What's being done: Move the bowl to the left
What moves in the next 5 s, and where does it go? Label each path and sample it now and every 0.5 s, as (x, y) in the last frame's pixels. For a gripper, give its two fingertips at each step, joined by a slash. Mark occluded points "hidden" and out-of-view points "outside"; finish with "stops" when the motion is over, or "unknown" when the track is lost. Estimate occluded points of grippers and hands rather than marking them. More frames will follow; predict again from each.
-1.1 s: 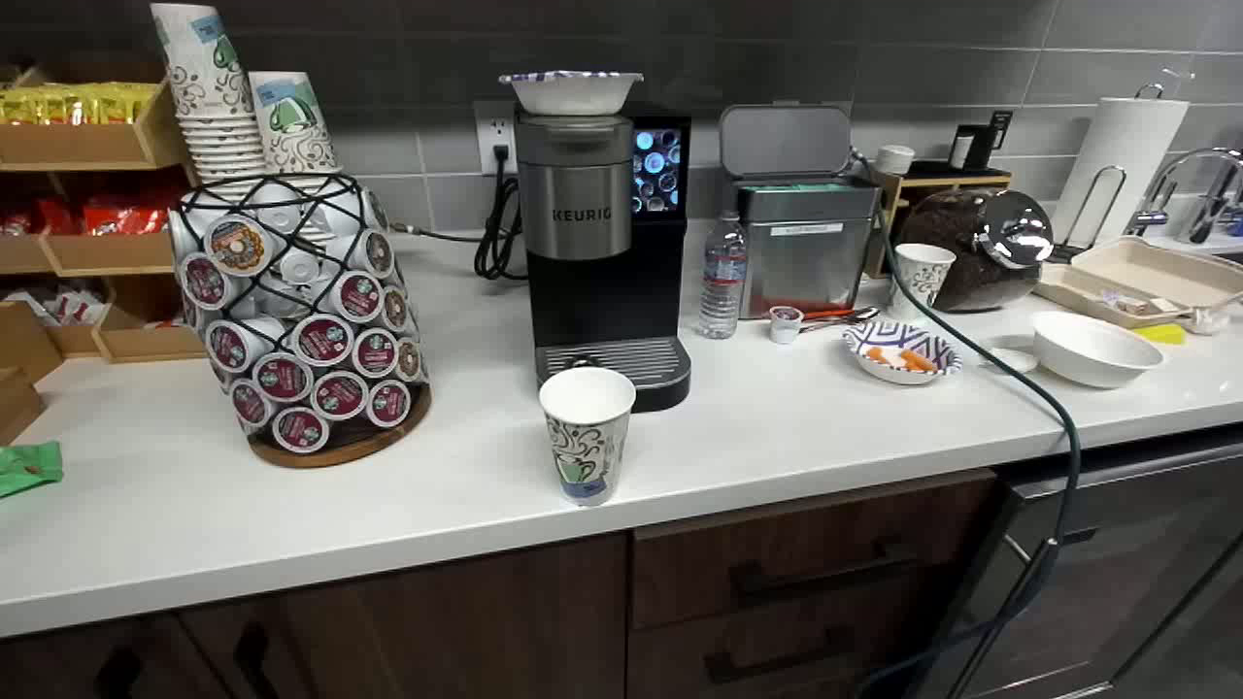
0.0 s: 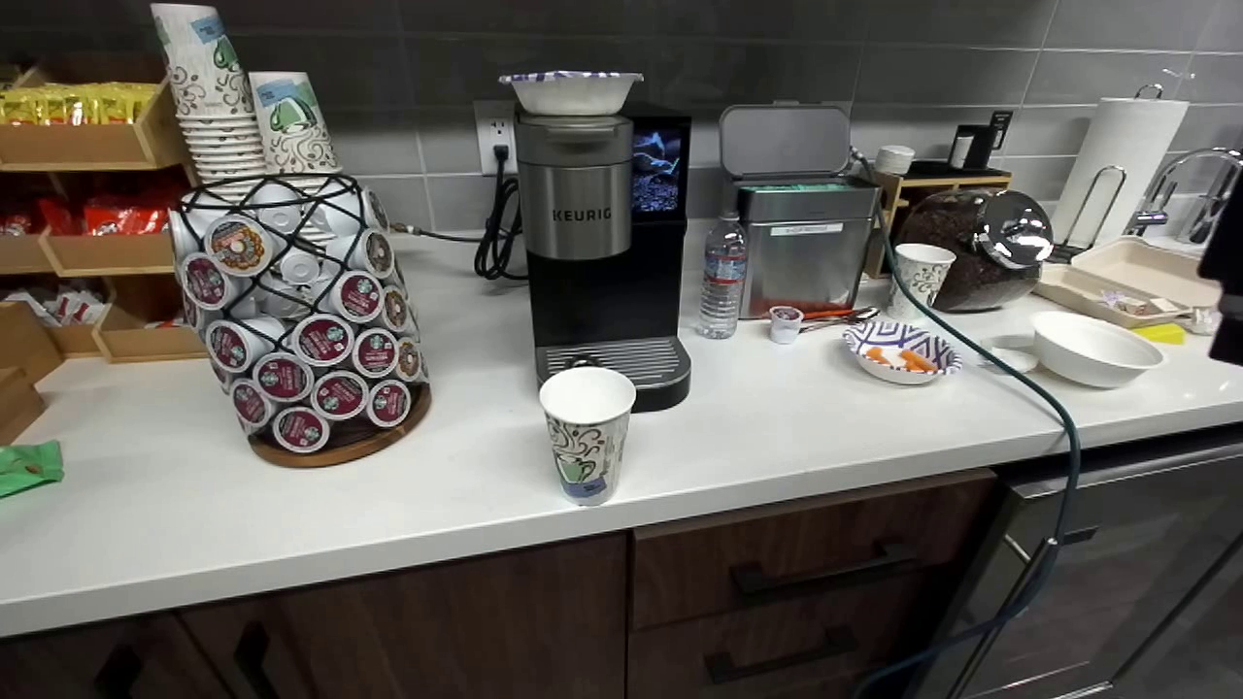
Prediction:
plain white bowl: (1097, 349) (1097, 349) (1097, 349) (1097, 349) (1097, 349) (1097, 349) (1097, 349) (1091, 343) (1079, 330) (1066, 317) (1019, 293)
gripper: outside/(1238, 362) (1177, 329)/(1075, 322) (1166, 342)/(1062, 332) (1160, 359)/(1057, 339) (1158, 350)/(1061, 339) (1137, 329)/(1053, 329) (1127, 324)/(1046, 326) (1090, 336)/(1020, 339) (1076, 350)/(1041, 353) (1049, 319)/(1043, 319) (1005, 243)/(1000, 244)

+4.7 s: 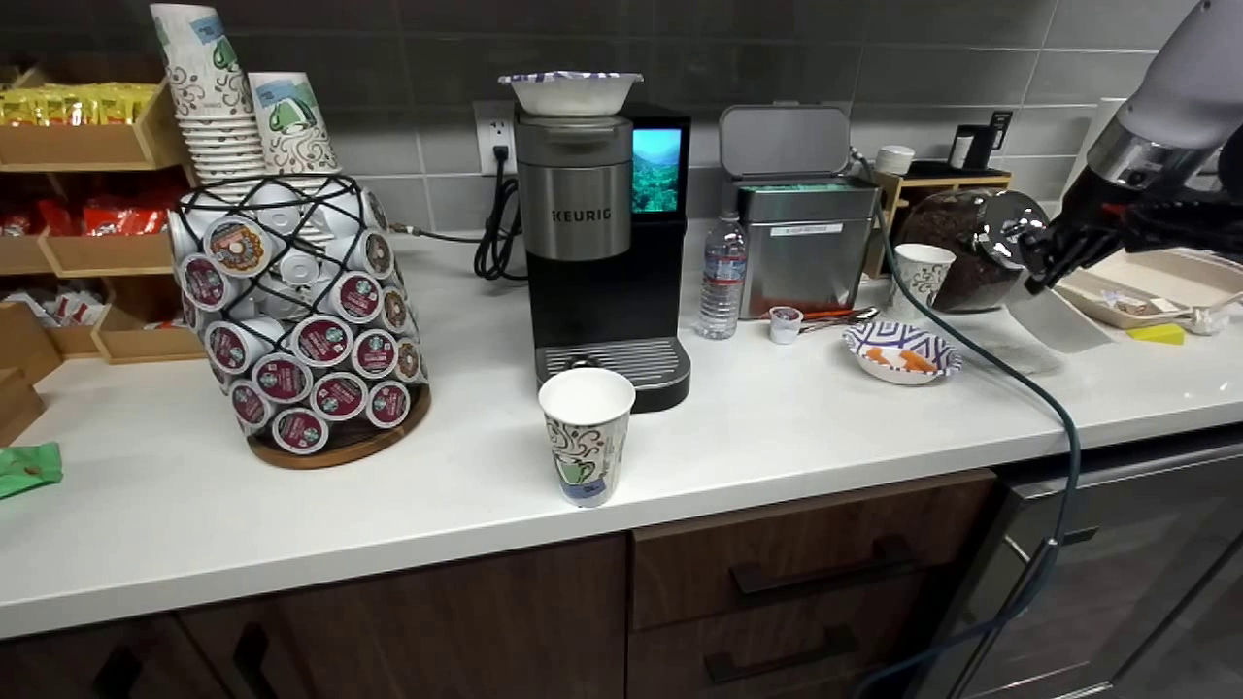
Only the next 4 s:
plain white bowl: (1060, 311) (982, 278) (910, 261) (850, 296) (789, 346) (761, 382) stops
gripper: (1038, 289)/(1032, 290) (956, 225)/(951, 227) (919, 230)/(915, 232) (838, 288)/(835, 293) (782, 345)/(781, 351) (746, 378)/(745, 396) (749, 312)/(728, 358) (880, 225)/(834, 258) (892, 228)/(845, 261)

